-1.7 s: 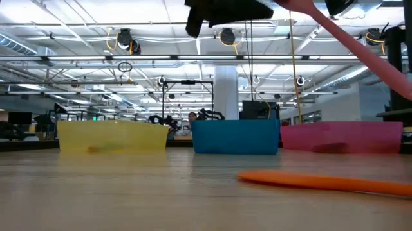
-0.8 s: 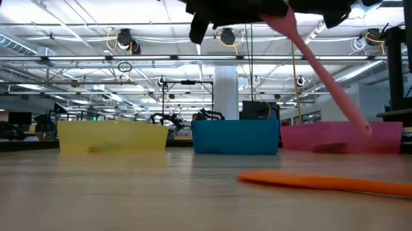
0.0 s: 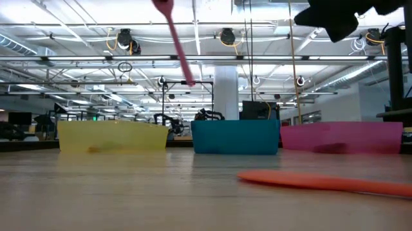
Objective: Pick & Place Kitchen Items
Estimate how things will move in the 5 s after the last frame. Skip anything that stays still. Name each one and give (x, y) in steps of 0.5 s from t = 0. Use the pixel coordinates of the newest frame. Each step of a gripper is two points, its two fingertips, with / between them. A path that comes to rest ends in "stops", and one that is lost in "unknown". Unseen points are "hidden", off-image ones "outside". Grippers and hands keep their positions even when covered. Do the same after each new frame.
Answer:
pink spatula: (176, 37) (159, 67) (142, 98) (126, 128) (126, 132) (125, 134) (124, 136) (123, 137) (117, 140) (111, 142) (111, 142)
robot's left gripper: (168, 0)/outside (135, 66)/(135, 67) (134, 96)/(133, 97) (136, 115)/(135, 118) (134, 120)/(133, 122) (132, 122)/(130, 125) (136, 108)/(135, 111) (141, 127)/(141, 129) (121, 130)/(118, 131) (112, 118)/(109, 120) (150, 47)/(149, 47)
robot's right gripper: (305, 6)/(294, 23) (308, 20)/(298, 37) (310, 23)/(299, 39) (311, 29)/(300, 43) (311, 29)/(300, 44) (311, 29)/(300, 44) (311, 29)/(300, 44) (310, 29)/(300, 44) (310, 29)/(300, 44) (314, 28)/(302, 44) (317, 37)/(299, 57)

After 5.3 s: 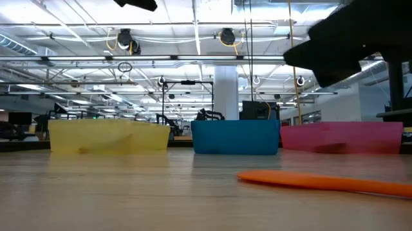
orange spatula: (332, 183) (332, 183) (326, 179) (323, 175) (324, 136) (332, 25) (333, 17) (334, 10) (335, 3) (338, 1) (324, 4)
robot's left gripper: (157, 7)/(156, 4) (147, 6)/(143, 3) (146, 14)/(142, 12) (146, 14)/(142, 12) (147, 12)/(144, 9) (150, 3)/outside outside (276, 24)/(280, 20) (288, 18)/(292, 10) outside outside
robot's right gripper: (305, 46)/(285, 65) (273, 132)/(268, 139) (258, 186)/(258, 182) (256, 217)/(257, 208) (252, 203)/(251, 201) (251, 8)/(250, 11) outside outside outside outside outside

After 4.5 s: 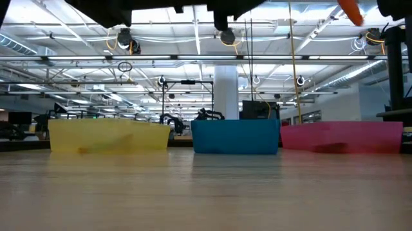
orange spatula: (338, 1) (324, 4) (311, 7) (297, 10) (226, 13) (174, 51) (146, 84) (133, 119) (122, 137) (119, 140) (119, 140)
robot's left gripper: outside outside outside outside outside (178, 58)/(179, 57) (148, 94)/(149, 93) (126, 124)/(127, 125) (119, 132)/(125, 134) (128, 86)/(133, 86) (119, 48)/(120, 47)
robot's right gripper: outside outside outside outside outside outside outside/(297, 3) outside/(301, 16) stops

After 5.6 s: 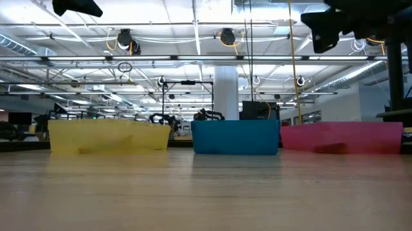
robot's left gripper: (104, 16)/(105, 14) (88, 26)/(88, 24) (82, 10)/(80, 8) (81, 14)/(78, 12) (84, 25)/(81, 24) stops
robot's right gripper: (320, 1)/(300, 18) (309, 29)/(297, 42) (317, 21)/(302, 33) (332, 25)/(314, 37) (336, 52)/(320, 61) (323, 80)/(313, 86) (324, 86)/(315, 92) stops

